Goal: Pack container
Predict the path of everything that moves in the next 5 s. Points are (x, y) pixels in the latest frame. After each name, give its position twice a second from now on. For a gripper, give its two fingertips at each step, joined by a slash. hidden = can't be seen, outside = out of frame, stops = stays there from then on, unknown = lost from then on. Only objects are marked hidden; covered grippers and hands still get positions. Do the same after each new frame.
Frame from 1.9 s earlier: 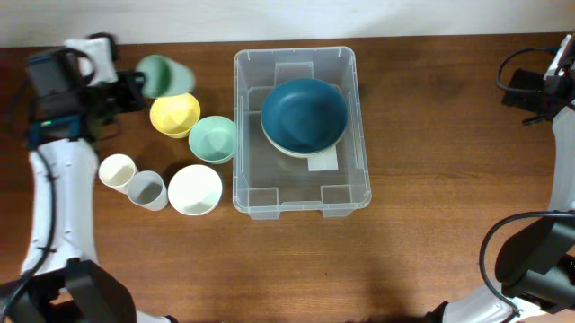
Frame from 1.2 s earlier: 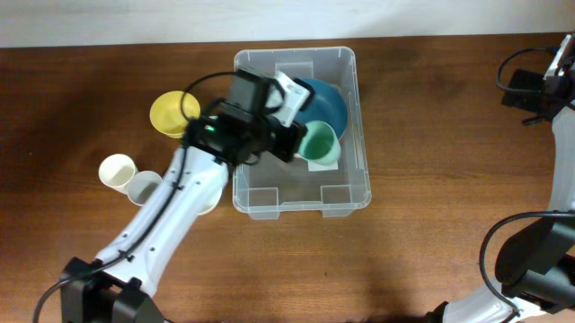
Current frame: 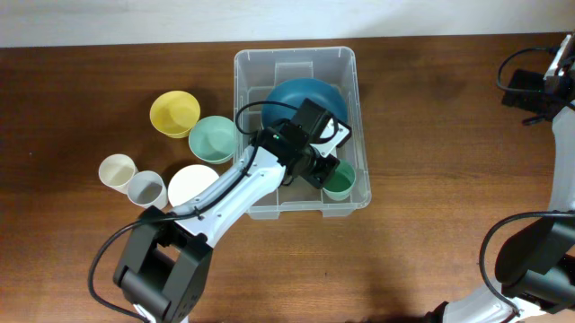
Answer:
cream cup: (119, 173) (119, 173) (119, 173) (119, 173) (119, 173) (119, 174) (123, 172) (125, 170) (125, 170) (124, 168) (132, 138)
robot's left gripper: (327, 166)/(327, 167) (319, 154)/(334, 166) (247, 91)/(268, 99) (107, 122)/(155, 112) (70, 175)/(108, 149) (96, 191)/(125, 169) (110, 184)/(117, 178) (108, 183)/(116, 176) (107, 185)/(118, 176) (111, 180)/(114, 178) (94, 171)/(94, 171)

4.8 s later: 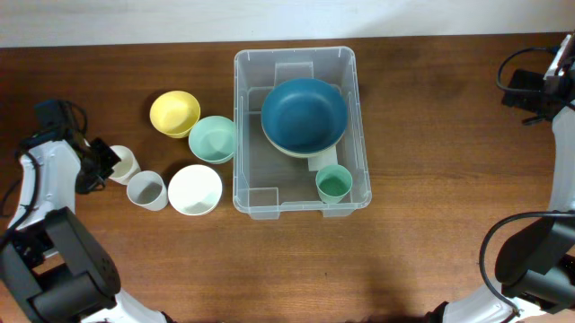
cream cup: (122, 165) (146, 97) (216, 75) (312, 122) (328, 155) (329, 170) (332, 182) stops
robot's left gripper: (106, 175)/(106, 175) (78, 113)/(78, 113) (224, 66)/(224, 66) (301, 128)/(301, 128) (311, 150)/(311, 150) (313, 157)/(315, 158) (301, 148)/(313, 154) (164, 111)/(185, 110) (95, 151)/(115, 143) (123, 192)/(138, 182) (141, 198)/(141, 198)

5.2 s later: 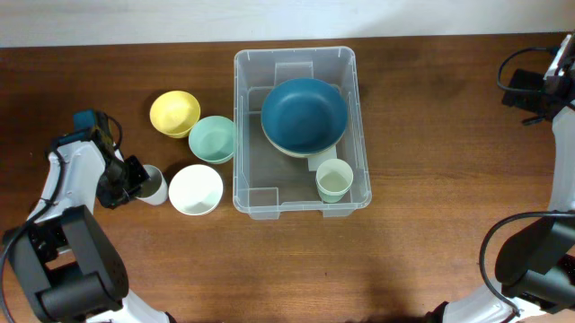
grey cup: (149, 185) (168, 91) (330, 127) (329, 158) (331, 175) (333, 176) stops
yellow bowl: (175, 114) (175, 114) (175, 114) (175, 114) (175, 114) (175, 114) (175, 114) (175, 114) (176, 114) (164, 117) (171, 101)
robot's left gripper: (138, 196)/(139, 196) (161, 98)/(162, 97) (316, 120)/(316, 120) (316, 152)/(317, 152) (312, 156)/(328, 164) (252, 106)/(274, 112) (123, 97)/(154, 88) (149, 125)/(173, 114) (158, 132)/(177, 122) (157, 133)/(157, 133) (131, 109)/(131, 109)

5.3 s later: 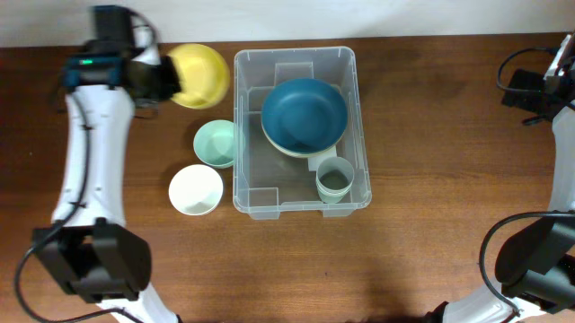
green cup: (333, 186) (333, 186) (333, 186) (327, 187) stops
cream cup: (334, 180) (334, 180) (334, 180) (327, 181) stops
grey cup: (335, 177) (335, 177) (335, 177) (327, 178) stops
yellow bowl: (198, 76) (273, 130) (278, 165) (267, 180) stops
mint green bowl: (218, 144) (218, 144) (218, 144) (215, 144) (213, 144) (213, 144) (209, 141) (211, 135) (239, 127) (266, 125) (271, 153)
robot's left gripper: (178, 88)/(178, 88) (254, 133)/(254, 133) (257, 161)/(263, 162) (239, 147)/(259, 147) (173, 128)/(193, 123) (176, 130)/(195, 126) (195, 150)/(196, 150) (166, 131)/(166, 131) (204, 96)/(204, 96) (245, 129)/(245, 129) (250, 152)/(250, 152)

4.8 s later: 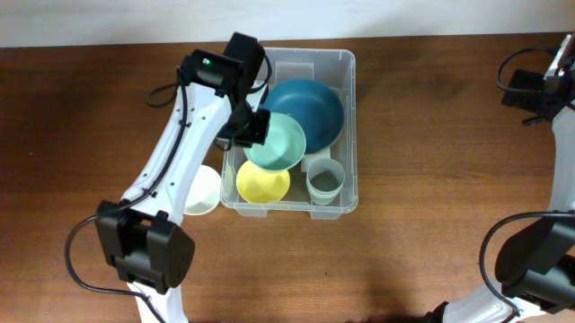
mint green bowl: (275, 142) (264, 177) stops
white bowl: (196, 190) (196, 190) (196, 190) (196, 190) (196, 190) (196, 190) (196, 190) (196, 177) (192, 159) stops
robot's left gripper: (251, 146)/(251, 146) (241, 150)/(255, 153) (226, 140)/(240, 141) (178, 150)/(181, 150) (196, 188)/(196, 188) (200, 187)/(200, 187) (199, 177)/(199, 177) (195, 164)/(195, 164) (170, 126)/(170, 126) (138, 144)/(158, 136) (145, 150)/(166, 140)

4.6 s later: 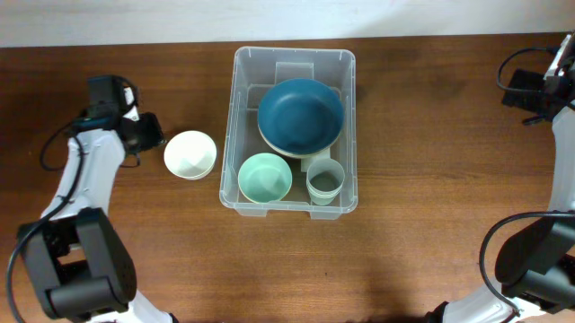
white bowl: (190, 155) (192, 155) (193, 154) (189, 152) (215, 116) (267, 131) (269, 161) (263, 175) stops
robot's left gripper: (135, 143)/(159, 134) (154, 153)/(174, 144) (170, 167)/(186, 159) (176, 166)/(176, 166) (183, 111)/(183, 111) (251, 132)/(251, 132) (248, 156)/(248, 156) (237, 149)/(263, 149) (257, 134)/(257, 134) (271, 144)/(271, 144) (272, 144)/(272, 144)

